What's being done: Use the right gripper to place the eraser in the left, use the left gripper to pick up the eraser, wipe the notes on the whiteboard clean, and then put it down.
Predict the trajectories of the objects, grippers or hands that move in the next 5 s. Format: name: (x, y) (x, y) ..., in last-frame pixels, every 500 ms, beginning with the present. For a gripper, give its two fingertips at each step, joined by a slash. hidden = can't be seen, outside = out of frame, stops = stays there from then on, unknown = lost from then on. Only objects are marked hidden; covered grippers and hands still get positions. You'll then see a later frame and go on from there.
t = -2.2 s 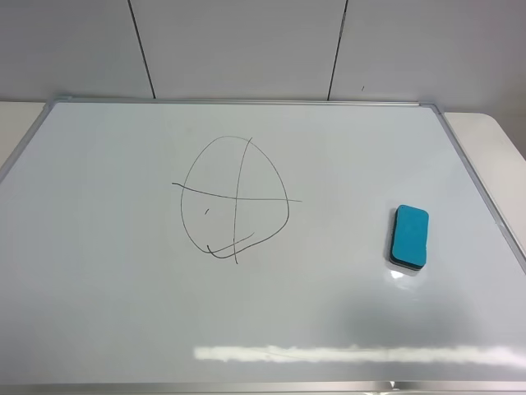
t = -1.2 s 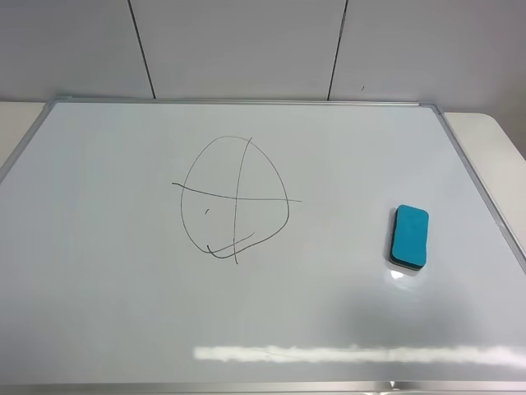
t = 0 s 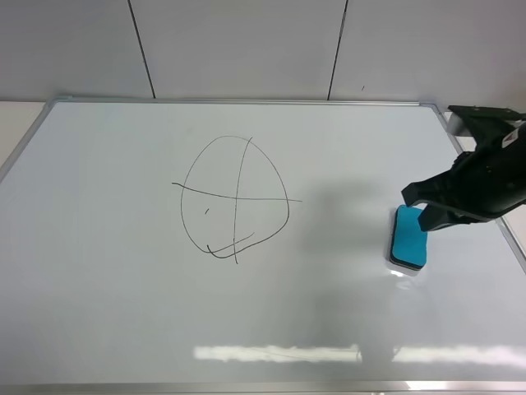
blue whiteboard eraser: (409, 237) (409, 237) (409, 237) (409, 237) (389, 244) (302, 273) (214, 289) (117, 265) (101, 258) (112, 253) (124, 247)
right gripper: (422, 230)/(477, 219) (417, 232)/(454, 221) (413, 229)/(446, 220) (400, 238)/(434, 234) (373, 243)/(407, 244) (285, 274)/(321, 271) (194, 291)/(233, 287) (97, 264)/(137, 265) (81, 257)/(122, 259) (68, 262)/(137, 249) (55, 268)/(152, 238)

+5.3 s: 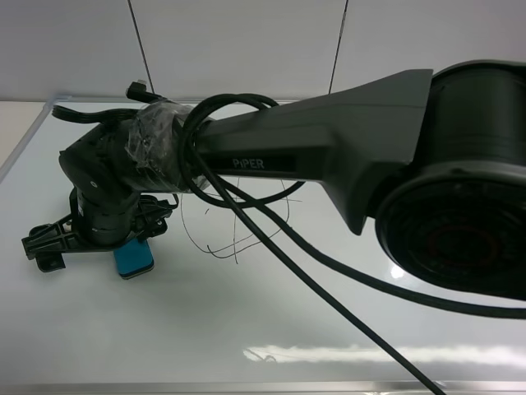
right gripper: (48, 271)/(161, 232) (93, 225)/(189, 189) (139, 180)/(217, 146) outside outside outside outside outside outside outside outside

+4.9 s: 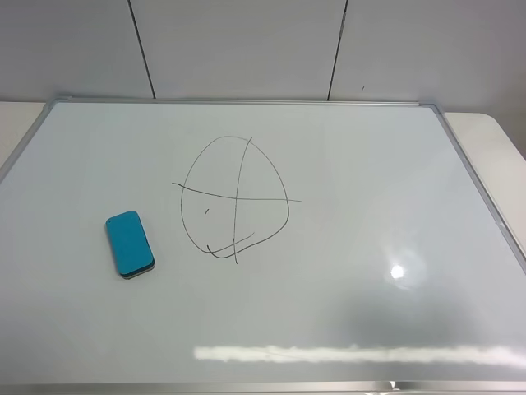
left gripper: outside outside outside (0, 216)/(32, 193) (23, 216)/(94, 193) (58, 225)/(140, 202) (79, 240)/(155, 218) (90, 253)/(163, 230) (89, 254)/(162, 233) (89, 254)/(161, 236) (102, 249)/(150, 237)

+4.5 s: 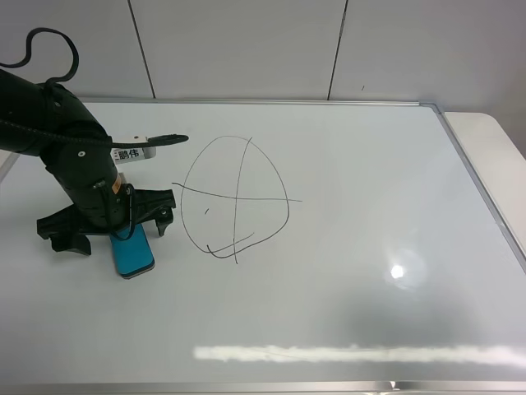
blue whiteboard eraser: (130, 244) (128, 244) (125, 243) (126, 234) (176, 243) (217, 263) (219, 248) (195, 221) (241, 245) (248, 242) (207, 204)
left gripper: (89, 254)/(161, 236) (101, 250)/(151, 237) (106, 244)/(142, 235) (106, 232)/(144, 226) (155, 237)/(194, 239) (195, 254)/(234, 262) (198, 241)/(236, 249) (176, 215)/(211, 222) (221, 239)/(257, 248) (228, 235)/(264, 244) (189, 198)/(223, 205)

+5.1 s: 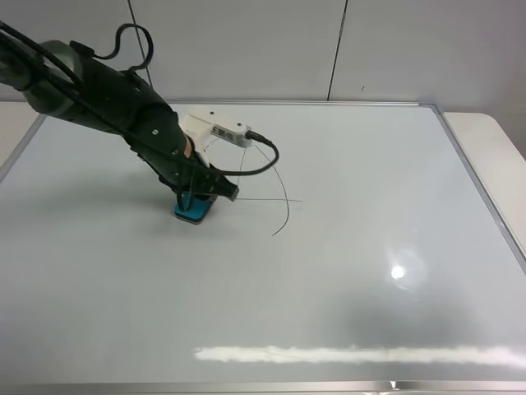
blue whiteboard eraser: (201, 197) (229, 204) (258, 210) (296, 221) (235, 179) (236, 175) (258, 185) (274, 192) (219, 149) (213, 146) (276, 174)
left gripper: (182, 192)/(216, 198) (211, 198)/(245, 205) (240, 204)/(274, 211) (278, 214)/(312, 223) (218, 171)/(250, 178) (219, 168)/(251, 175) (241, 178)/(274, 186) (257, 184)/(290, 193) (203, 143)/(234, 148) (197, 139)/(227, 144) (259, 166)/(292, 174)

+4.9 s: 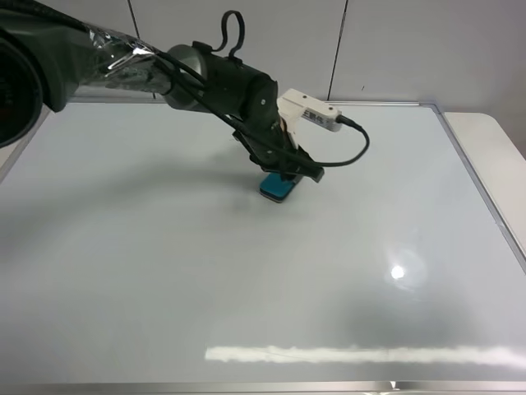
blue whiteboard eraser: (284, 179) (253, 156) (223, 135) (252, 150) (276, 174) (239, 174) (179, 173) (115, 205) (81, 222) stops
left gripper: (266, 171)/(299, 179) (236, 149)/(268, 155) (207, 129)/(237, 134) (236, 142)/(267, 149) (261, 165)/(293, 174) (225, 165)/(255, 175) (165, 166)/(196, 174) (99, 202)/(133, 205) (52, 212)/(94, 213) (28, 193)/(80, 196) (4, 174)/(66, 180)

